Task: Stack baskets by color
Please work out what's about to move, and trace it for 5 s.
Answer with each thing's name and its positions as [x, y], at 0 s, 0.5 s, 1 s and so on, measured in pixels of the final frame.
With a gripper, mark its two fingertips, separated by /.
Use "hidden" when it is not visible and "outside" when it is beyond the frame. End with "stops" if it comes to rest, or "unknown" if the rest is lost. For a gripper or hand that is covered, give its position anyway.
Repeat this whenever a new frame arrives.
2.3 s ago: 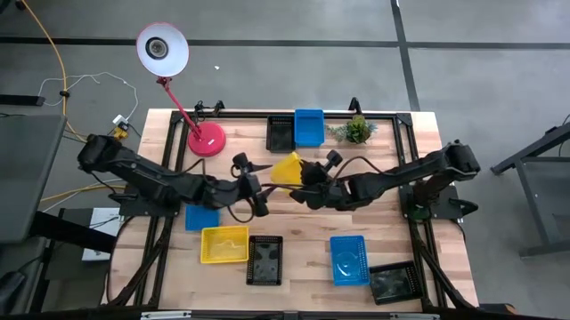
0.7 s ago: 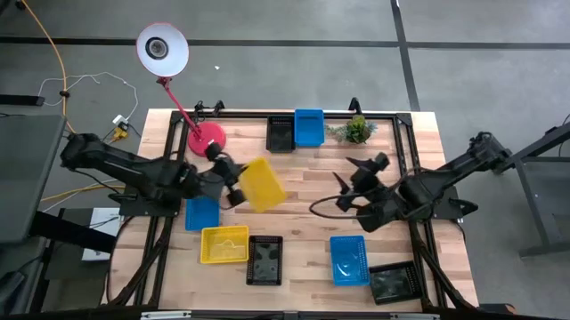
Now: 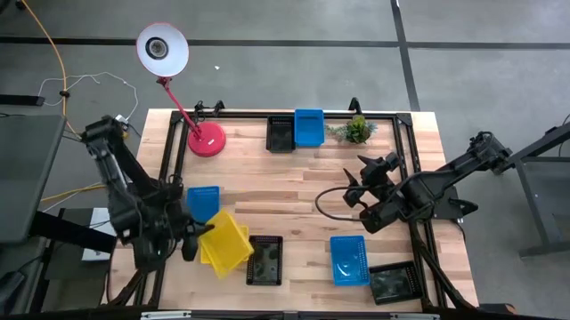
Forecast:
robot's left gripper: [214, 226]/[214, 226] [201, 237]/[201, 237] [202, 234]/[202, 234] [209, 231]/[209, 231] [213, 226]/[213, 226] [210, 229]/[210, 229] [208, 230]/[208, 230] [206, 230]/[206, 230] [202, 229]/[206, 233] [209, 230]/[213, 239] [224, 201]/[224, 201]

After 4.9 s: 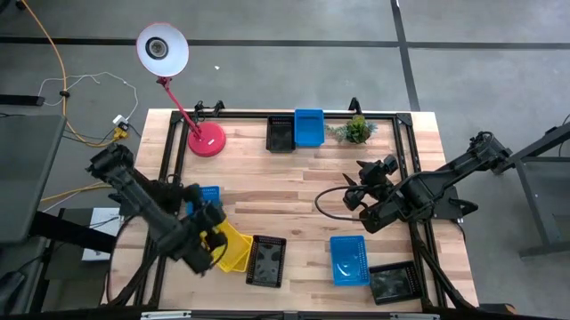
yellow basket: [223, 244] [222, 244] [222, 245] [223, 246] [226, 248] [227, 249] [227, 249] [227, 249] [225, 262] [223, 279] [221, 292]
yellow basket: [226, 250] [226, 250] [226, 250] [226, 250] [226, 250] [226, 250] [226, 250] [226, 250] [225, 253] [223, 257] [221, 260]
black basket: [266, 261] [266, 261] [266, 261] [266, 261] [266, 261] [266, 261] [266, 261] [266, 261] [270, 264] [274, 267] [278, 270]
robot's left gripper: [221, 202]/[221, 203] [237, 205]/[237, 205] [224, 203]/[224, 203] [220, 211]/[220, 211] [211, 225]/[211, 225] [221, 224]/[221, 224] [229, 222]/[229, 222] [232, 227]/[232, 227] [237, 224]/[237, 224] [239, 229]/[239, 229] [226, 256]/[226, 261]

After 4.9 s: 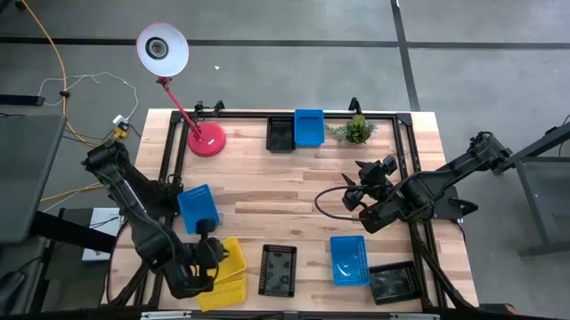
yellow basket: [221, 292] [221, 292] [222, 292] [222, 292] [221, 288] [220, 273] [221, 261] [219, 251] [220, 259] [220, 263] [220, 264]
yellow basket: [221, 260] [221, 260] [221, 260] [221, 260] [220, 255] [217, 237] [218, 224] [216, 215] stops
blue basket: [199, 209] [199, 209] [199, 209] [199, 209] [198, 207] [197, 200] [197, 190] [197, 181] stops
robot's left gripper: [229, 253]/[229, 255] [218, 267]/[218, 284] [220, 281]/[219, 298] [223, 289]/[220, 304] [223, 289]/[221, 304] [221, 292]/[221, 293] [224, 281]/[223, 281] [221, 265]/[221, 266] [220, 270]/[218, 281] [238, 250]/[235, 264] [232, 195]/[232, 207]

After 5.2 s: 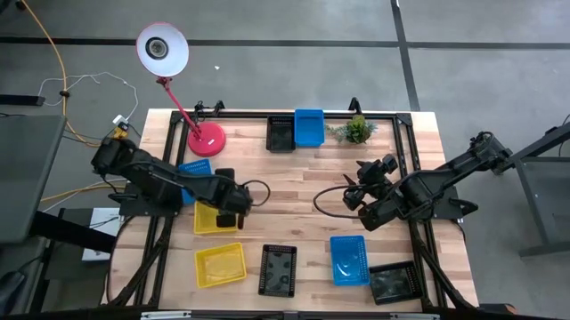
yellow basket: [216, 216] [216, 216] [218, 223] [212, 252] [215, 259] [218, 266] stops
robot's left gripper: [232, 192]/[233, 203] [228, 194]/[228, 203] [238, 192]/[238, 192] [220, 234]/[220, 234] [226, 263]/[226, 263] [228, 251]/[228, 251] [224, 250]/[224, 250] [218, 254]/[218, 254] [220, 249]/[220, 253] [222, 249]/[221, 260] [217, 258]/[217, 258]

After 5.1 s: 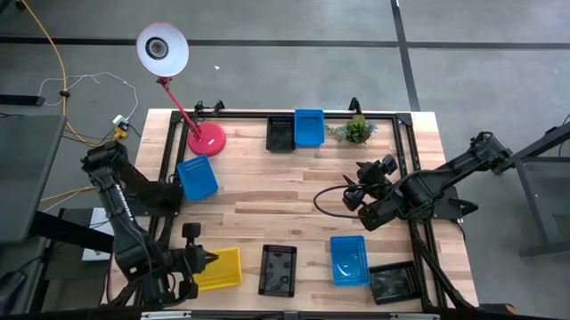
yellow basket: [217, 268] [217, 268] [216, 267] [216, 267] [216, 267] [212, 261] [209, 257] stops
yellow basket: [216, 268] [216, 268] [216, 266] [216, 266] [216, 266] [212, 261] [209, 257] stops
blue basket: [197, 178] [197, 178] [197, 178] [197, 178] [197, 178] [197, 178] [197, 178] [197, 178] [197, 178] [209, 174] [230, 167]
robot's left gripper: [218, 257]/[218, 257] [225, 254]/[225, 254] [226, 243]/[226, 243] [223, 263]/[223, 263] [207, 261]/[207, 261] [202, 242]/[202, 242] [221, 232]/[221, 232] [217, 189]/[217, 189] [213, 183]/[218, 192] [206, 186]/[211, 198] [206, 194]/[207, 196]

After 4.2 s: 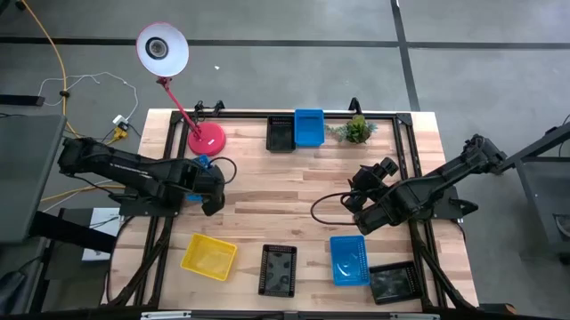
blue basket: [197, 178] [217, 171] [238, 164] [258, 157] [285, 133] [313, 109] [310, 117] [309, 122] [309, 124] stops
robot's left gripper: [211, 184]/[216, 195] [205, 191]/[209, 202] [214, 195]/[214, 196] [261, 180]/[261, 180] [297, 151]/[297, 151] [315, 129]/[315, 129] [315, 140]/[315, 140] [313, 138]/[313, 140] [313, 129]/[313, 140] [315, 136]/[317, 147] [309, 142]/[310, 155]

